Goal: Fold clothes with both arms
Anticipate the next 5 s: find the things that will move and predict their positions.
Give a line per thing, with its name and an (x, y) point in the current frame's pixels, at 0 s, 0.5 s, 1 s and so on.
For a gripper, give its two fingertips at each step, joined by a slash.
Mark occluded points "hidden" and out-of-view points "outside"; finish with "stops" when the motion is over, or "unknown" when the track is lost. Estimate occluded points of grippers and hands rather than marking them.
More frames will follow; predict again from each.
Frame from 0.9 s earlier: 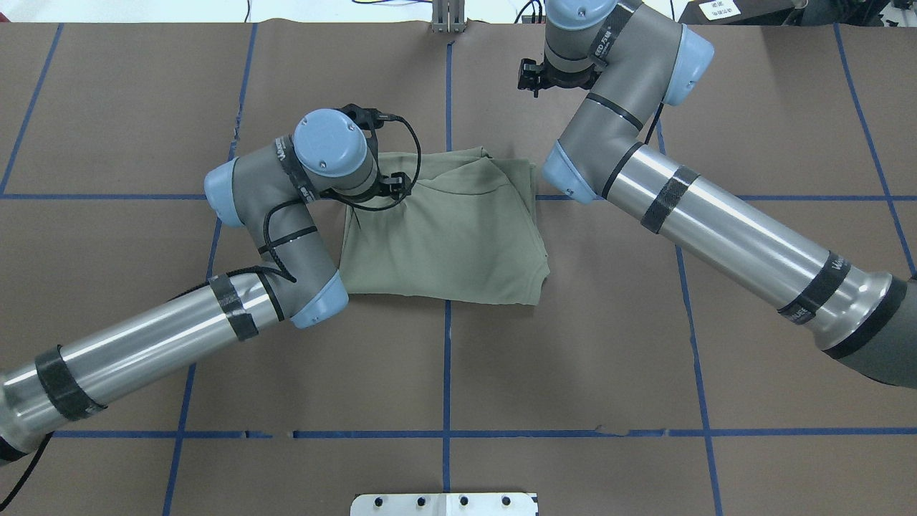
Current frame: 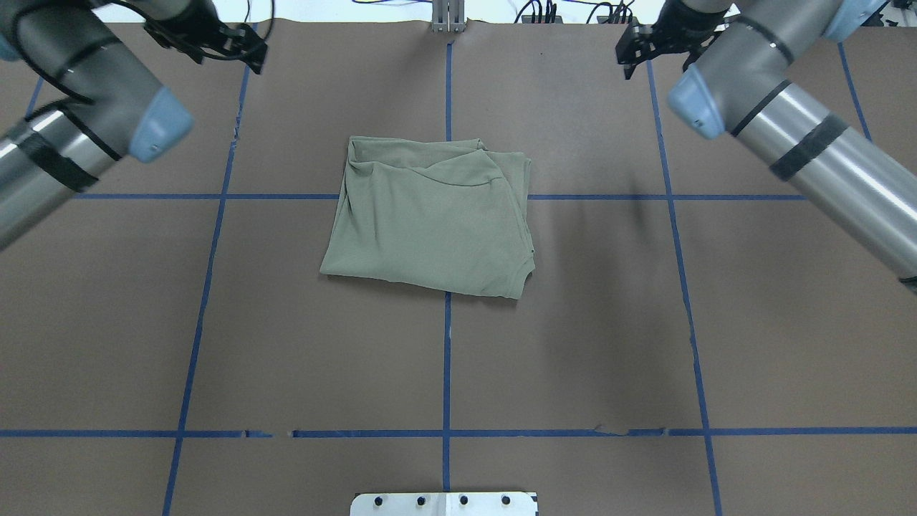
robot's left gripper: (205, 59)/(259, 69) outside/(21, 35) outside outside outside outside outside stops
robot's right gripper: (628, 76)/(681, 74) (846, 63)/(903, 48) outside outside outside outside stops

